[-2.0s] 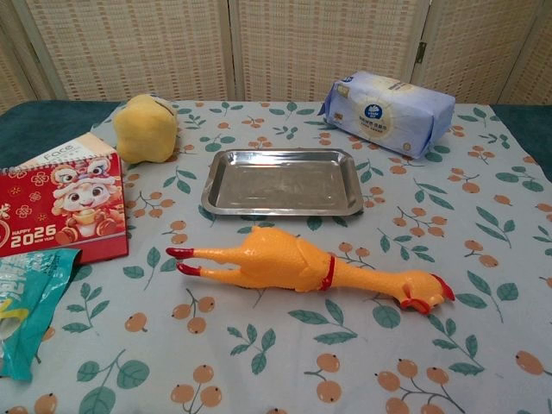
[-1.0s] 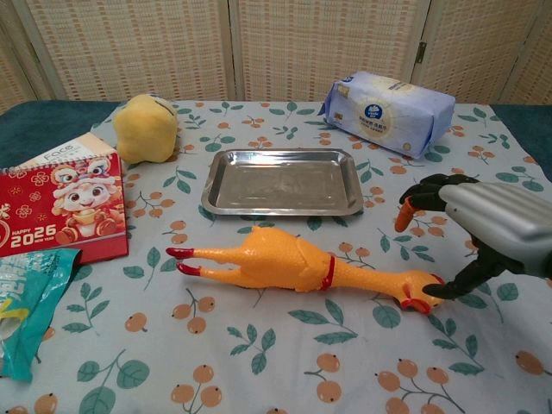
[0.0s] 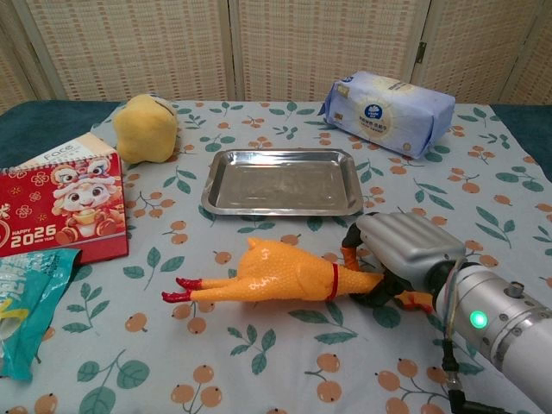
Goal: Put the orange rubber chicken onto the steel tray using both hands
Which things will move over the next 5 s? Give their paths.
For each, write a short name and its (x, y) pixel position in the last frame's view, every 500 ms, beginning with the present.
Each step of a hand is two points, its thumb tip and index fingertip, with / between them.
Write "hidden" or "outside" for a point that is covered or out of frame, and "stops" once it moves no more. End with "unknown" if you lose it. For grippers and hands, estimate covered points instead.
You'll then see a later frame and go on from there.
orange rubber chicken: (307, 279) (298, 256) (281, 223) (244, 201) (216, 186) (206, 172) (206, 163) (208, 166) (204, 162) stops
left robot hand: outside outside outside (45, 216)/(97, 140) (124, 213)/(171, 139) (141, 187)/(173, 119) (162, 191)/(187, 126) (178, 195)/(198, 134) (179, 187)/(190, 134) (174, 184)/(191, 128) (171, 190)/(195, 126)
right robot hand: (351, 296)/(353, 270) (339, 268)/(346, 244) (322, 237)/(331, 212) (284, 217)/(293, 193) (258, 201)/(267, 178) (247, 191)/(256, 167) (250, 177)/(259, 154) (253, 176)/(259, 152) (250, 173)/(257, 149) (249, 174)/(258, 151) (251, 176)/(260, 153)

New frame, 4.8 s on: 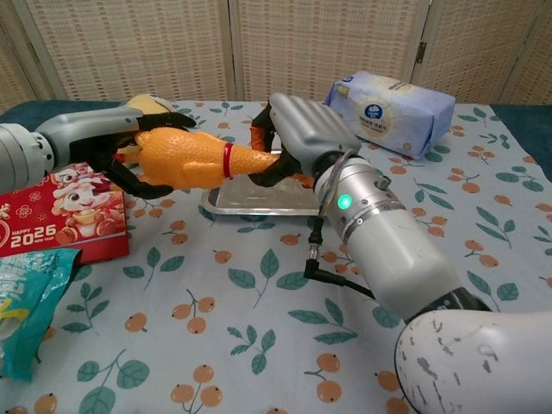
orange rubber chicken: (206, 161) (209, 162) (206, 159) (205, 152) (207, 157) (216, 159) (239, 144) (276, 145) (281, 167) (286, 179) (289, 181)
left robot hand: (172, 189)/(195, 124) (169, 191)/(195, 129) (169, 177)/(177, 128) (169, 166)/(168, 119) (165, 180)/(168, 128) (156, 186)/(172, 130) (133, 143)/(155, 91) (93, 123)/(118, 65) (85, 137)/(113, 79) (84, 142)/(111, 87) (75, 145)/(104, 92)
right robot hand: (249, 176)/(259, 154) (253, 176)/(261, 153) (250, 174)/(260, 150) (248, 170)/(260, 146) (253, 169)/(262, 145) (263, 166)/(271, 143) (281, 160)/(291, 137) (312, 158)/(320, 136) (314, 180)/(319, 159) (312, 193)/(307, 143) (316, 192)/(297, 113)

